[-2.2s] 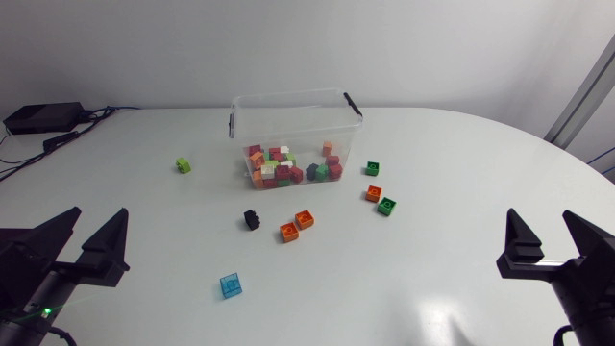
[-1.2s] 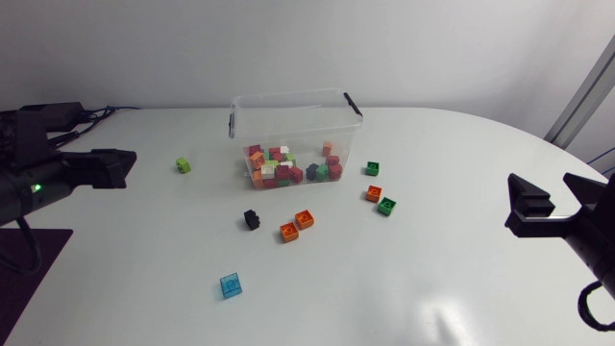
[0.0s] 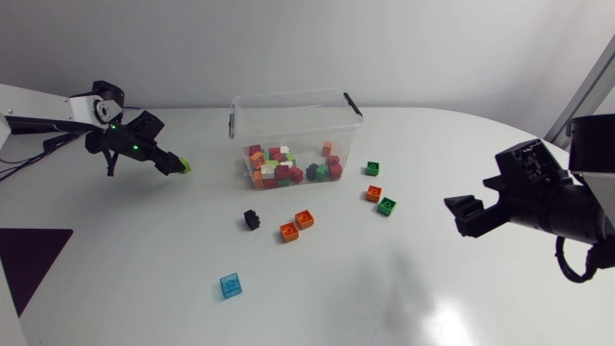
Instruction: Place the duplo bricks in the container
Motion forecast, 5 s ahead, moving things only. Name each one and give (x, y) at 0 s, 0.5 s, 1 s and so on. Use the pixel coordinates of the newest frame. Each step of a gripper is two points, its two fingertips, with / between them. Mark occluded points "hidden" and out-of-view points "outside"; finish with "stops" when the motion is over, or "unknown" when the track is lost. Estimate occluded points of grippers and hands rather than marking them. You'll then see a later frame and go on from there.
lime green brick: (183, 165) (183, 165) (183, 165) (184, 166) (182, 148) (181, 130) (180, 111) (211, 97) (232, 85) (255, 110) (281, 145)
green brick: (386, 206) (386, 206) (386, 206) (386, 206) (386, 206) (386, 206) (386, 206) (386, 206) (386, 206) (390, 200) (386, 165)
robot's left gripper: (169, 159)/(188, 172) (175, 163)/(189, 173) (177, 162)/(187, 170) (184, 163)/(193, 170) (186, 168)/(192, 173) (179, 164)/(185, 170) (180, 117)/(187, 125) (211, 103)/(218, 112) (234, 93)/(243, 100) (250, 95)/(259, 101) (241, 92)/(264, 106)
robot's right gripper: (438, 209)/(478, 190) (416, 217)/(449, 197) (413, 218)/(445, 198) (410, 219)/(443, 198) (410, 219)/(442, 197) (401, 219)/(431, 198) (387, 227)/(411, 204) (383, 220)/(402, 198) (381, 219)/(391, 206) (388, 219)/(393, 211) (389, 187)/(396, 178)

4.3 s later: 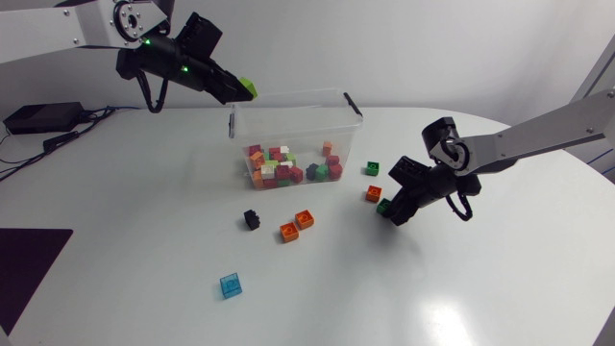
lime green brick: (246, 88) (268, 141) (300, 150) (312, 154) stops
green brick: (385, 208) (398, 187) (369, 131) (343, 105) (318, 98) (303, 150) (301, 163) stops
black brick: (252, 219) (252, 219) (252, 219) (252, 219) (252, 219) (252, 219) (252, 219) (252, 219) (247, 194) (240, 163) (241, 133)
robot's left gripper: (245, 95)/(254, 102) (247, 92)/(266, 104) (205, 81)/(232, 99) (198, 143)/(221, 167) (214, 177)/(234, 203) (232, 202)/(250, 226) (245, 209)/(260, 232) (249, 219)/(257, 233) (249, 214)/(255, 225) (241, 173)/(249, 185) (240, 133)/(249, 144)
robot's right gripper: (383, 220)/(389, 213) (395, 202)/(401, 193) (369, 149)/(378, 140) (333, 112)/(343, 104) (314, 107)/(324, 102) (308, 109)/(334, 95) (358, 123)/(389, 108) (373, 176)/(398, 157) (375, 206)/(392, 185) (367, 208)/(380, 189) (363, 208)/(371, 197)

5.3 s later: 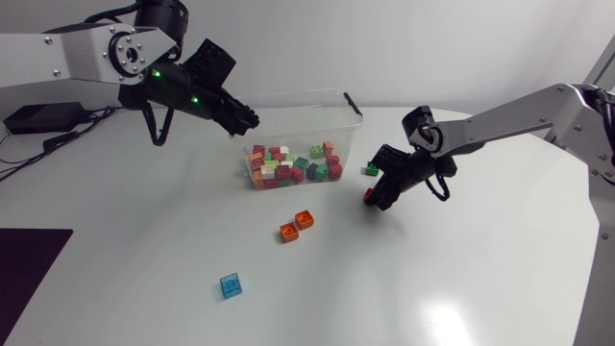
black brick: (249, 117) (265, 135) (281, 163) stops
orange brick: (371, 196) (371, 162) (343, 123) (320, 99) (312, 129) (312, 156) stops
translucent blue brick: (231, 285) (231, 285) (231, 285) (231, 285) (231, 285) (231, 285) (231, 285) (232, 275) (237, 224) (243, 172) (254, 143)
green brick: (372, 168) (372, 168) (372, 168) (372, 168) (372, 168) (372, 168) (372, 168) (372, 168) (372, 168) (372, 168) (364, 158)
robot's left gripper: (248, 119)/(259, 128) (252, 106)/(269, 115) (208, 91)/(237, 110) (190, 150)/(213, 179) (211, 224)/(222, 263) (222, 259)/(232, 299) (226, 277)/(233, 310) (226, 285)/(230, 301) (229, 256)/(233, 272) (244, 202)/(251, 218) (241, 116)/(253, 127)
robot's right gripper: (366, 206)/(370, 199) (367, 176)/(372, 168) (335, 123)/(343, 114) (312, 106)/(321, 100) (303, 116)/(320, 105) (330, 102)/(358, 84) (377, 139)/(404, 122) (383, 172)/(402, 154) (371, 177)/(385, 159) (366, 180)/(377, 164) (374, 183)/(378, 177)

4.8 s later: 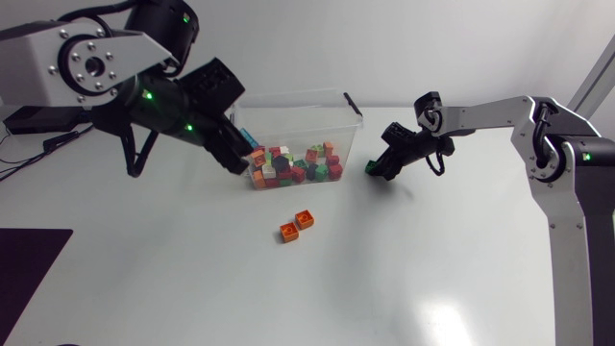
translucent blue brick: (246, 141) (265, 145) (284, 149) (304, 153) stops
green brick: (372, 168) (353, 142) (335, 116) (316, 90) (307, 127) (299, 156) stops
orange brick: (288, 232) (288, 232) (288, 232) (288, 232) (288, 232) (288, 232) (289, 232) (290, 232) (283, 227) (269, 230) (237, 204)
robot's left gripper: (242, 144)/(252, 158) (245, 104)/(257, 113) (244, 95)/(266, 108) (197, 72)/(233, 94) (212, 161)/(237, 193) (256, 203)/(271, 237) (282, 210)/(294, 243) (286, 223)/(295, 250) (277, 230)/(282, 242) (261, 233)/(266, 246) (232, 208)/(238, 221)
robot's right gripper: (368, 178)/(373, 170) (382, 175)/(386, 167) (347, 149)/(353, 139) (311, 104)/(319, 96) (295, 103)/(303, 96) (292, 117)/(314, 100) (318, 131)/(342, 108) (338, 172)/(357, 146) (323, 200)/(344, 173) (309, 223)/(333, 200) (296, 235)/(321, 214)

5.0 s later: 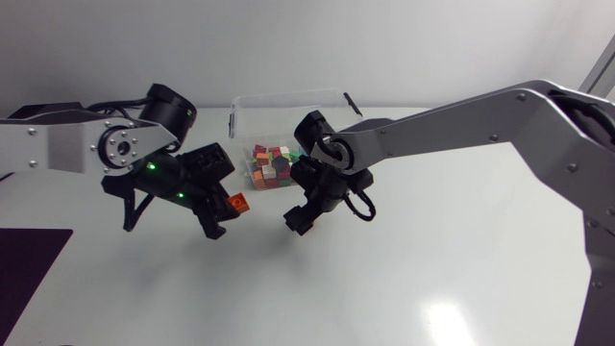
orange brick: (237, 204) (230, 144) (234, 93) (255, 119) (276, 145) (280, 150) stops
orange brick: (304, 219) (305, 220) (312, 207) hidden hidden (313, 74) (311, 137) (311, 153) stops
robot's left gripper: (232, 208)/(238, 221) (225, 149)/(234, 161) (231, 101)/(241, 111) (256, 83)/(268, 90) (252, 85)/(279, 99) (208, 69)/(243, 86) (179, 74)/(219, 94) (131, 93)/(177, 114) (105, 115)/(157, 138) (83, 141)/(139, 163) (77, 177)/(133, 192)
robot's right gripper: (296, 235)/(321, 214) (298, 231)/(315, 218) (308, 219)/(318, 212) (326, 163)/(337, 157) (322, 119)/(334, 113) (313, 86)/(324, 81) (299, 111)/(319, 101) (337, 90)/(374, 71) (437, 95)/(491, 75) (500, 130)/(569, 110) (505, 174)/(574, 161)

